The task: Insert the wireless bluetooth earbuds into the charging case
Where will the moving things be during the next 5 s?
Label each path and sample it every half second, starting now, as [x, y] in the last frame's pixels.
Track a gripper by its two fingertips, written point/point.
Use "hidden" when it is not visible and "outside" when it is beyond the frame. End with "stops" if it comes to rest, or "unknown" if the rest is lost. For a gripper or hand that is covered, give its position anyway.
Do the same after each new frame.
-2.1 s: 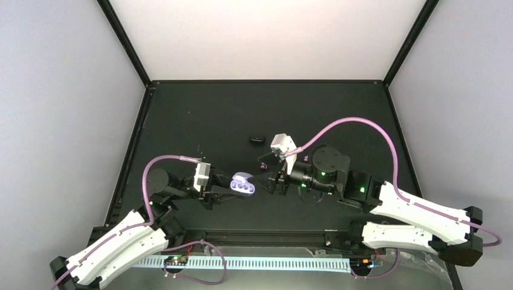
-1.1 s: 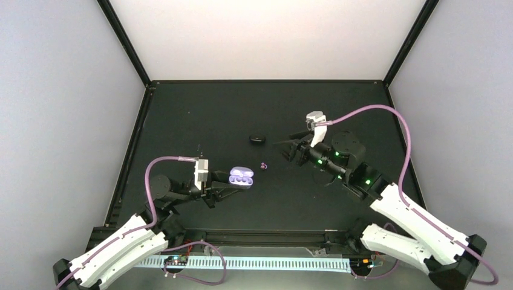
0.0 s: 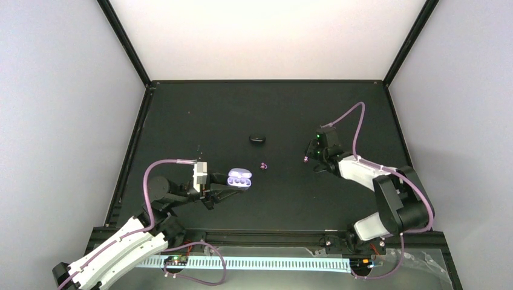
purple earbud: [305, 159] [305, 160] [305, 160] [305, 160] [305, 160] [305, 160] [296, 153] [281, 159] [266, 180] [248, 186] [247, 187]
right gripper: [305, 152]/[308, 158] [304, 156]/[306, 162] [303, 156]/[306, 162] [304, 156]/[306, 162] [304, 157]/[306, 162] [304, 157]/[305, 162] [296, 151]/[297, 155] [281, 157]/[282, 160] [265, 177]/[266, 180] [248, 183]/[249, 187] [247, 184]/[249, 188]

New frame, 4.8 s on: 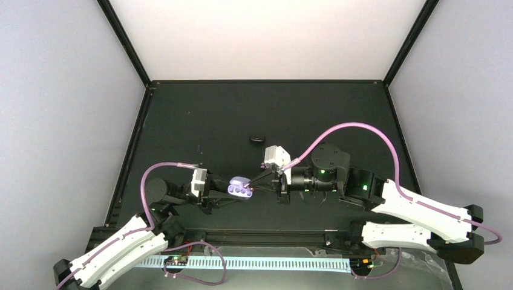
lavender charging case: [240, 187] [240, 186] [239, 185] [239, 183] [239, 183] [239, 183] [238, 182] [238, 181] [236, 174] [234, 170] [234, 168]
purple earbud: [247, 187] [248, 189] [247, 188] [245, 186] [244, 185] [243, 185] [243, 185] [243, 185] [240, 177] [239, 173] [238, 172]
left gripper: [240, 185]/[240, 199] [240, 184]/[240, 198] [239, 183]/[240, 197] [239, 182]/[240, 196] [239, 181]/[240, 195] [239, 181]/[240, 195] [238, 180]/[239, 195] [238, 179]/[239, 194] [235, 174]/[236, 187] [232, 170]/[236, 183] [232, 168]/[236, 182]
right gripper: [247, 183]/[248, 187] [248, 185]/[249, 188] [246, 184]/[248, 188] [244, 183]/[247, 187] [243, 182]/[246, 186] [243, 182]/[245, 185] [245, 181]/[246, 186] [249, 177]/[249, 186] [261, 153]/[248, 178] [262, 147]/[238, 166] [258, 148]/[233, 166]

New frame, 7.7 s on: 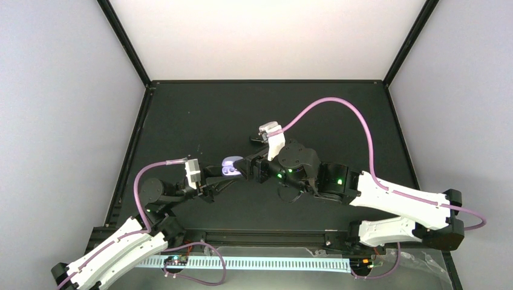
right gripper: [254, 146]/[232, 163] [254, 148]/[234, 164] [253, 149]/[235, 165] [253, 151]/[236, 166] [252, 153]/[238, 167] [252, 154]/[239, 168] [251, 156]/[240, 169] [251, 158]/[242, 170] [250, 160]/[243, 171] stops

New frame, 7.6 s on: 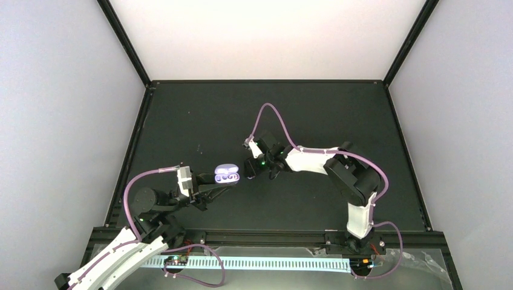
right gripper: [247, 172]/[252, 177] [245, 174]/[251, 179] [243, 175]/[249, 181] [243, 175]/[249, 180] [244, 174]/[249, 179] [245, 173]/[251, 178] [247, 172]/[253, 177] [250, 172]/[255, 178] [252, 173]/[258, 179] [254, 181]/[260, 186] [255, 189]/[261, 194]

